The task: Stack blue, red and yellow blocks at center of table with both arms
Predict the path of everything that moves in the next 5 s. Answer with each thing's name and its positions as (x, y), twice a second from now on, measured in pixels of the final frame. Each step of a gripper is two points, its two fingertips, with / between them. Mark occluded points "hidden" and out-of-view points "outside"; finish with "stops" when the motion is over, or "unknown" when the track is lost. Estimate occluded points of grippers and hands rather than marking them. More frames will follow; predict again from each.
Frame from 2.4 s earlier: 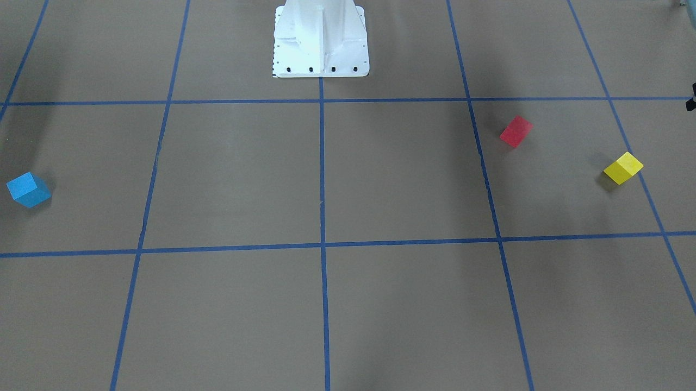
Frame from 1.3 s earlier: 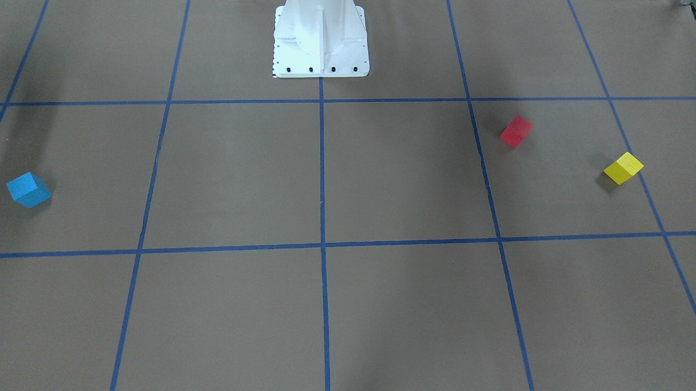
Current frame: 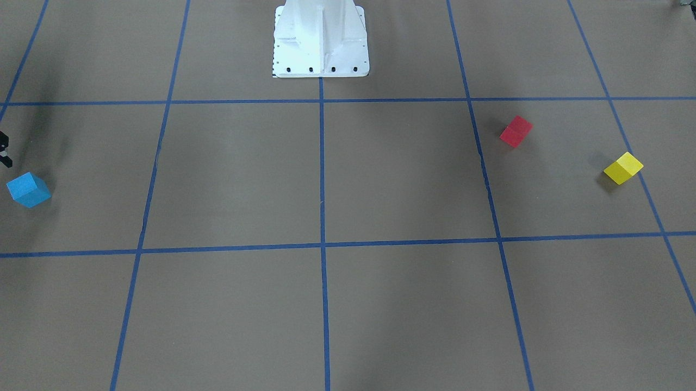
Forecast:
blue block: (29, 190) (29, 190) (29, 190) (49, 194) (116, 205) (182, 217) (260, 208) (323, 192) stops
robot's left gripper: outside outside outside outside outside outside outside outside outside outside outside/(682, 142)
robot's right gripper: (6, 169)/outside (25, 169)/outside (43, 177)/(2, 195) (51, 190)/(25, 202) (76, 211)/(53, 221) (173, 233)/(149, 238) (285, 207)/(261, 208) (336, 194)/(314, 194) (337, 193)/(310, 193) (335, 202)/(294, 202) (208, 245)/(154, 249)

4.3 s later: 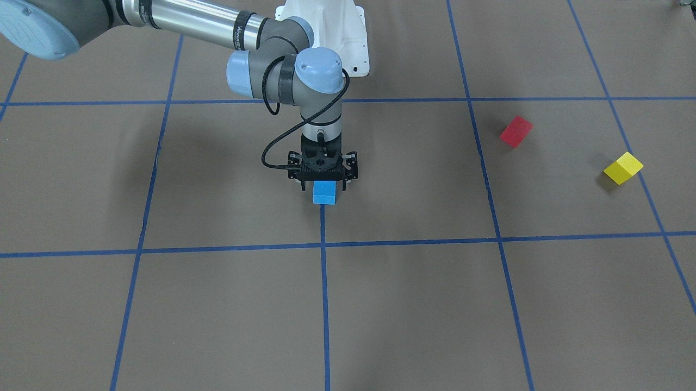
red block: (515, 131) (515, 131) (515, 131) (515, 131) (515, 131) (515, 131) (515, 131) (477, 140) (429, 152) (389, 162) (361, 172)
robot's left gripper: outside outside (656, 162)/(609, 145) (579, 146)/(544, 126) (547, 138)/(515, 120) (539, 138)/(509, 119) (530, 138)/(506, 123) (505, 137)/(488, 126) (461, 155)/(440, 147) (365, 174)/(340, 172) (333, 190)/(309, 188)
robot's right gripper: (342, 193)/(303, 193) (280, 232)/(232, 233) (66, 249)/(3, 262) outside outside outside outside outside outside outside outside

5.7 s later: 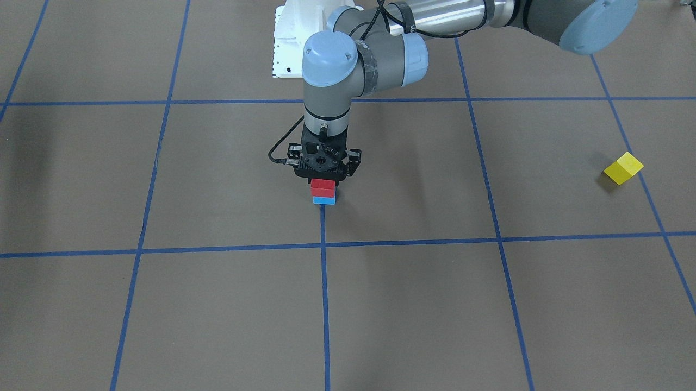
robot's left gripper: (335, 186)/(312, 184) (332, 180)/(309, 178) (335, 181)/(313, 179) (334, 180)/(311, 178) (335, 181)/(312, 179) (339, 182)/(310, 179) (362, 179)/(321, 171) (515, 169)/(472, 154) (641, 147)/(599, 141) (667, 160)/(626, 153) (652, 149)/(616, 136)

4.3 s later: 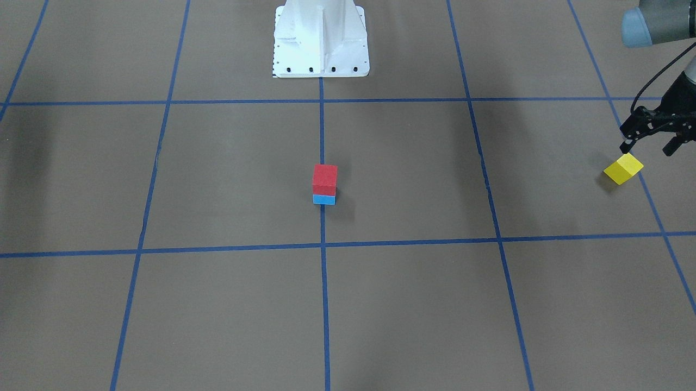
yellow block: (623, 168) (623, 168) (623, 168) (623, 168) (623, 168) (623, 168) (615, 170) (591, 176) (568, 182) (504, 181) (417, 176)
robot's left gripper: (664, 152)/(624, 150) (655, 155)/(617, 141) (662, 152)/(624, 140) (662, 162)/(624, 143) (660, 169)/(625, 148) (650, 175)/(617, 153) (642, 177)/(611, 156) (624, 175)/(605, 162) (586, 182)/(567, 172) (518, 192)/(495, 187) (393, 172)/(366, 171)

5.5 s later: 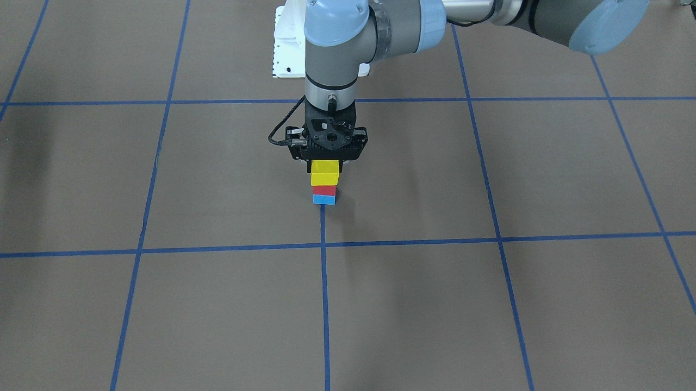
robot's left gripper: (337, 172)/(311, 172) (338, 175)/(313, 175) (339, 174)/(314, 174) (338, 174)/(313, 173) (338, 174)/(313, 171) (337, 175)/(313, 171) (337, 174)/(312, 170) (343, 169)/(302, 161) (394, 145)/(349, 132) (598, 151)/(545, 134) outside

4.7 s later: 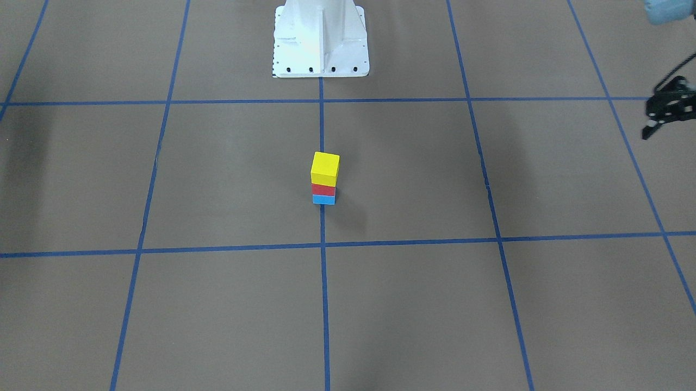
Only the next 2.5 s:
robot's left gripper: outside/(647, 136) outside outside outside stops

